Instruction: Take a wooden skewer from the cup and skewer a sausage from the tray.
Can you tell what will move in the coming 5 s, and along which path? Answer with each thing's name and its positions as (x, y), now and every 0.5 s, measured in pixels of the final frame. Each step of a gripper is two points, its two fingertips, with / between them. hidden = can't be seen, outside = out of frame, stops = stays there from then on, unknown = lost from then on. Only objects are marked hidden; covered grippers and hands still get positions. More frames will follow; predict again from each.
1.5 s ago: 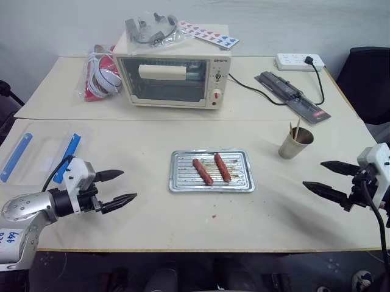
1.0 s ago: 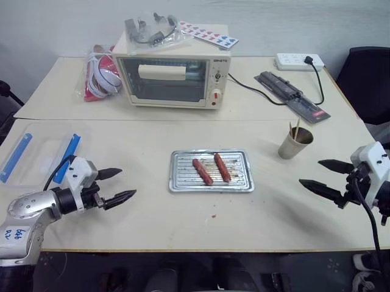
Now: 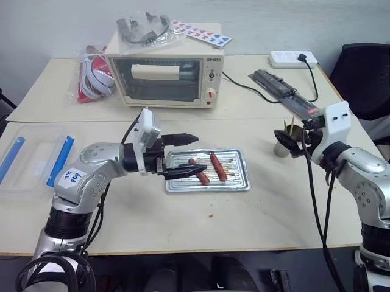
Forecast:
wooden skewer: (289, 134) (289, 134) (288, 134) (286, 133) (293, 125) (270, 99) (246, 113) (225, 106) (218, 111) (213, 116) (212, 116)
metal cup: (290, 141) (290, 141) (290, 141) (291, 141) (290, 147) (286, 146) (282, 144) (280, 144) (280, 144) (280, 144) hidden
wooden skewer: (286, 136) (285, 136) (284, 136) hidden (294, 147) (294, 147) hidden hidden hidden hidden hidden
left gripper: (199, 139)/(207, 167) (201, 136)/(210, 164) (204, 133)/(213, 161) (206, 131)/(215, 160) (207, 133)/(216, 162) (207, 137)/(219, 164) (193, 114)/(211, 136) (202, 113)/(221, 135) (198, 113)/(217, 131) (196, 115)/(212, 128) (201, 117)/(209, 123)
right gripper: (302, 121)/(274, 131) (296, 121)/(274, 129) (290, 122)/(273, 126) (284, 120)/(280, 123) (293, 113)/(290, 114) (286, 66)/(283, 69) (253, 97)/(250, 99) (233, 88)/(231, 90) (226, 94)/(224, 96) (220, 100)/(218, 102) (220, 100)/(218, 103)

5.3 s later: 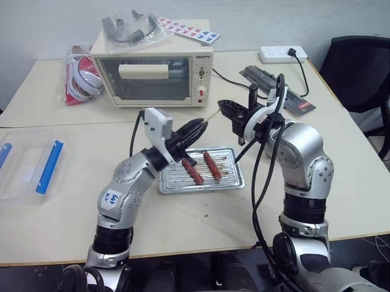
wooden skewer: (212, 116) (209, 114) (210, 115) (208, 113) (197, 111) (166, 148) (164, 153) (165, 151) (167, 151) (170, 151) (172, 151)
red sausage: (212, 166) (212, 166) (212, 166) (212, 166) (213, 166) (216, 167) (215, 166) (214, 166) (219, 165) (224, 163) (230, 162)
left gripper: (204, 119)/(208, 122) (202, 119)/(208, 122) (204, 116)/(208, 119) (203, 113)/(205, 116) (191, 112)/(194, 114) (156, 147)/(157, 150) (153, 153)/(153, 156) (154, 150)/(155, 153) (156, 149)/(157, 152) (159, 149)/(160, 152) (161, 149)/(163, 152)
right gripper: (219, 100)/(218, 103) (216, 99)/(214, 101) (218, 99)/(216, 101) (217, 96)/(219, 105) (225, 106)/(233, 116) (219, 149)/(212, 160) (220, 159)/(210, 168) (219, 165)/(211, 169) (223, 165)/(217, 169) (228, 163)/(223, 168) (233, 161)/(229, 167)

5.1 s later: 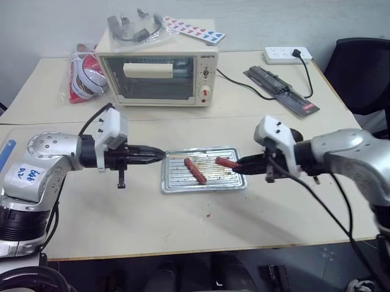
wooden skewer: (176, 156) (185, 167) (190, 171) (191, 170) (191, 170) (192, 169) (195, 168) (197, 168) (185, 162) (164, 152) (130, 146)
red sausage: (232, 164) (230, 177) (230, 179) (232, 178) (233, 177) (231, 177) (228, 175) (226, 175) (211, 165) (188, 148) (152, 134)
left gripper: (165, 154)/(166, 157) (175, 163)/(175, 166) (179, 166)/(180, 170) (180, 166)/(180, 170) (180, 165)/(180, 169) (182, 165)/(182, 169) (185, 163)/(185, 167) (187, 164)/(187, 168) (174, 160)/(175, 164) (153, 154)/(155, 157) (121, 151)/(123, 154)
right gripper: (236, 162)/(233, 169) (235, 174)/(232, 183) (235, 176)/(232, 185) (237, 175)/(234, 184) (238, 173)/(235, 182) (236, 174)/(233, 182) (233, 172)/(230, 181) (231, 172)/(228, 181) (229, 159)/(226, 171) (227, 138)/(222, 155) (222, 117)/(215, 142)

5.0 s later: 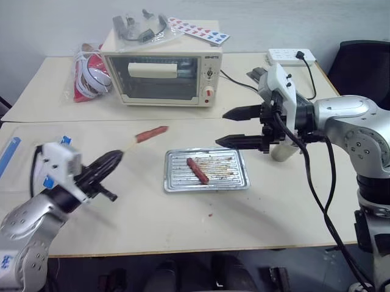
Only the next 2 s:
wooden skewer: (130, 146) hidden hidden (34, 172) (35, 172)
red sausage: (152, 134) (79, 127) (6, 121) (27, 146) (33, 158)
right gripper: (222, 117)/(215, 142) (214, 115)/(208, 142) (206, 114)/(201, 143) (210, 116)/(203, 144) (212, 117)/(204, 144)

